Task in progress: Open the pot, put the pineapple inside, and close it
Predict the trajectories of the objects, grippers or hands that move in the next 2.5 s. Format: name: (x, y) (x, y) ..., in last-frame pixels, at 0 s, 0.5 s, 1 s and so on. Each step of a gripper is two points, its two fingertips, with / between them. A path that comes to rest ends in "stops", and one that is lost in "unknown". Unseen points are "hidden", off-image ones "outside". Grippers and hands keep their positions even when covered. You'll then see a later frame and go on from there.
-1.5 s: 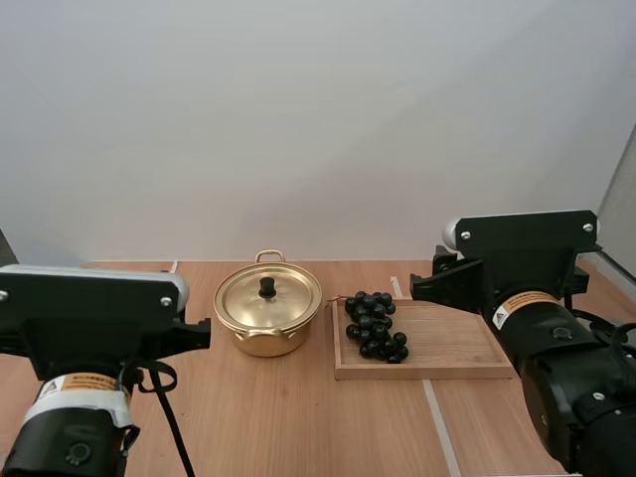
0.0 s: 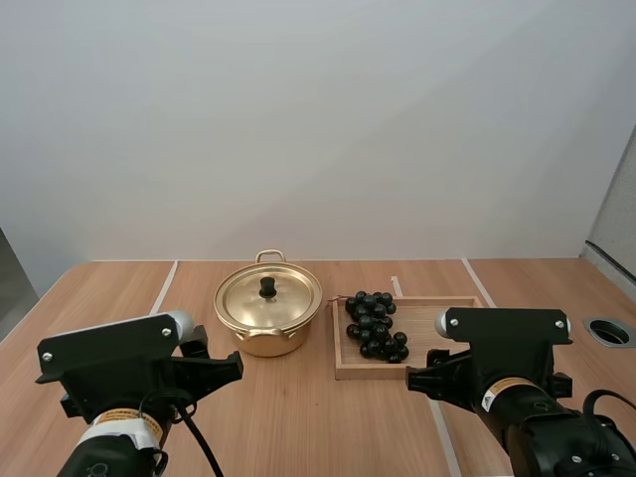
robot's left gripper: (152, 345)/(200, 335) (171, 342)/(172, 342) (185, 334)/(186, 334) (174, 335)/(174, 335) stops
robot's right gripper: (437, 358)/(495, 361) (449, 341)/(511, 347) (449, 347)/(512, 353) (474, 353)/(483, 355) (477, 355)/(477, 355) (477, 355)/(477, 355)

